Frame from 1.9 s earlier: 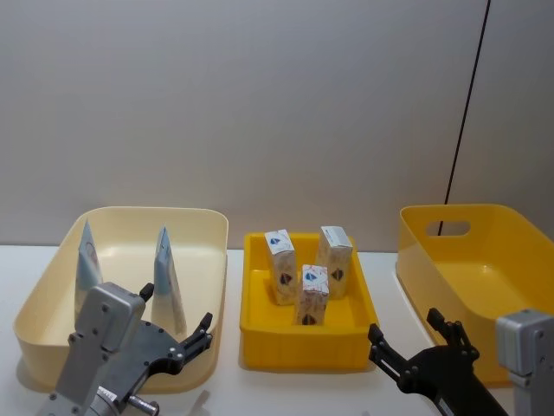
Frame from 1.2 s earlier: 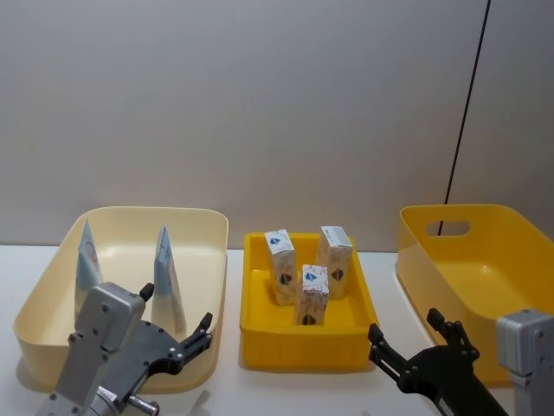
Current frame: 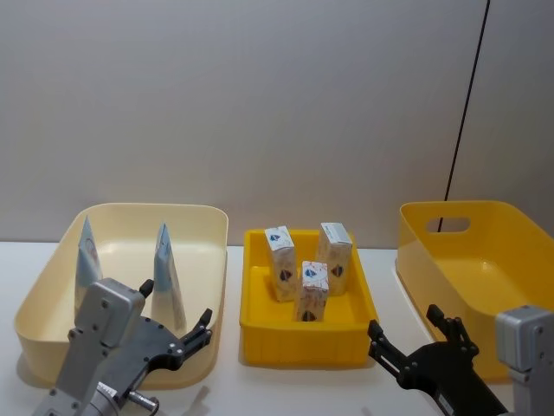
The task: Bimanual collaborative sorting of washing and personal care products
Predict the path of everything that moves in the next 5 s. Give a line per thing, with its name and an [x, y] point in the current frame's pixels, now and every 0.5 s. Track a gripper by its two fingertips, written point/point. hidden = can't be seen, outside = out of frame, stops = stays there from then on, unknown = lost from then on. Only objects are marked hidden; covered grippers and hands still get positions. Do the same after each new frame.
blue and white tube: [167, 288] [167, 288] [167, 288] [167, 287] [169, 285] [171, 283] [176, 271] [190, 233] [229, 223] [275, 246] [288, 252]
robot's left gripper: [150, 284]/[206, 313] [137, 279]/[194, 301] [135, 271]/[191, 288] [142, 259]/[196, 277] [151, 255]/[193, 270] [163, 258]/[181, 264] [172, 246]/[184, 250] [186, 200]/[198, 206] [228, 188]/[239, 194] [274, 209]/[285, 216] [289, 216]/[300, 222]

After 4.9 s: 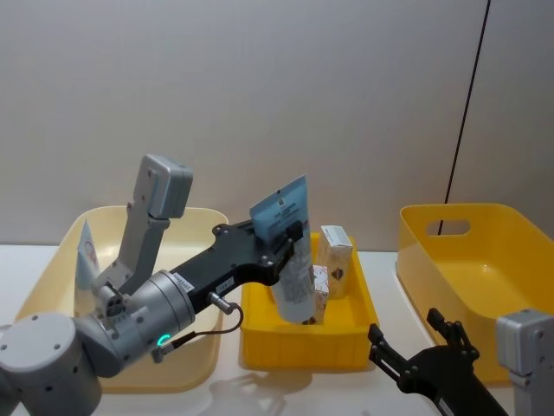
blue and white tube: [287, 251] [292, 253] [294, 250] [295, 250] [295, 250] [295, 250] [295, 252] [295, 252] [293, 255] [311, 251] [334, 246]
robot's left gripper: [287, 215]/[298, 222] [292, 216]/[304, 223] [294, 217]/[305, 223] [295, 217]/[306, 223] [295, 217]/[306, 224] [295, 217]/[306, 224] [295, 217]/[306, 224] [295, 217]/[306, 224] [295, 217]/[306, 224] [293, 215]/[309, 225] [283, 208]/[322, 231]
robot's right gripper: [373, 327]/[430, 310] [366, 325]/[422, 305] [340, 316]/[390, 290] [320, 302]/[364, 271] [303, 295]/[345, 263] [286, 301]/[326, 267] [280, 302]/[320, 267] [275, 298]/[314, 264] [276, 292]/[307, 265] [278, 289]/[303, 267] [297, 282]/[320, 265]

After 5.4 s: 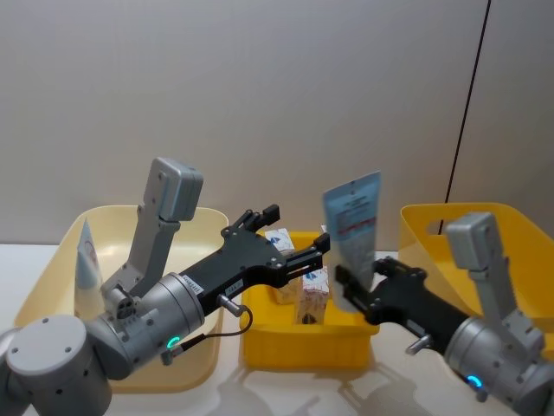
blue and white tube: [352, 242] [424, 231] [495, 220] [537, 220] [521, 248] [495, 278] [481, 286] [467, 293] stops
robot's left gripper: [278, 205]/[327, 235] [278, 206]/[327, 235] [278, 205]/[327, 235] [278, 206]/[327, 235] [278, 205]/[327, 235] [278, 205]/[327, 235] [278, 205]/[327, 235] [260, 218]/[309, 247] [201, 255]/[254, 284] [154, 282]/[209, 311] [150, 283]/[206, 313]
robot's right gripper: [343, 268]/[364, 254] [415, 239]/[438, 229] [500, 222]/[528, 214] [523, 241]/[551, 237] [510, 251]/[548, 246] [498, 255]/outside [497, 251]/outside [492, 225]/[549, 218] [456, 255]/[512, 246] [395, 307]/[452, 292] [373, 327]/[430, 310]

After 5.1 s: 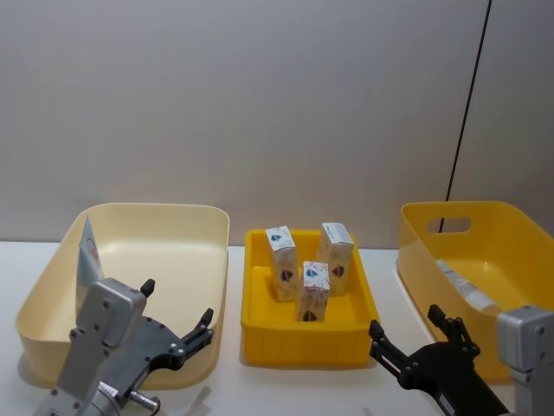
pink patterned carton: [312, 298] [312, 298] [312, 298] [312, 298] [312, 298] [312, 295] [313, 290] [332, 260] [397, 219] [453, 219] [487, 243]
robot's right gripper: [373, 327]/[430, 310] [363, 324]/[420, 307] [334, 310]/[388, 293] [307, 297]/[359, 283] [292, 293]/[343, 282] [287, 292]/[330, 283] [297, 289]/[320, 284] [316, 253]/[340, 249] [386, 196]/[412, 194] [463, 206]/[490, 206] [494, 228]/[523, 228]

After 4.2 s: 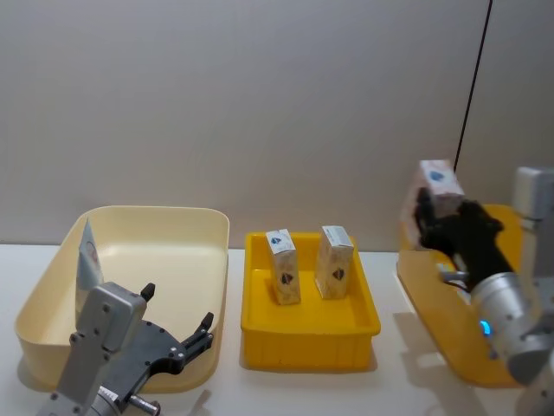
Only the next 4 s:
pink patterned carton: [432, 205] [466, 228] [500, 252] [508, 280] [496, 307] [491, 312] stops
robot's right gripper: [425, 191]/[452, 190] [476, 218]/[504, 218] [501, 233]/[531, 233] [499, 265]/[528, 265] [484, 277]/[536, 278] [480, 269]/[543, 271] [490, 234]/outside [485, 223]/[552, 221] [405, 290]/[465, 278]

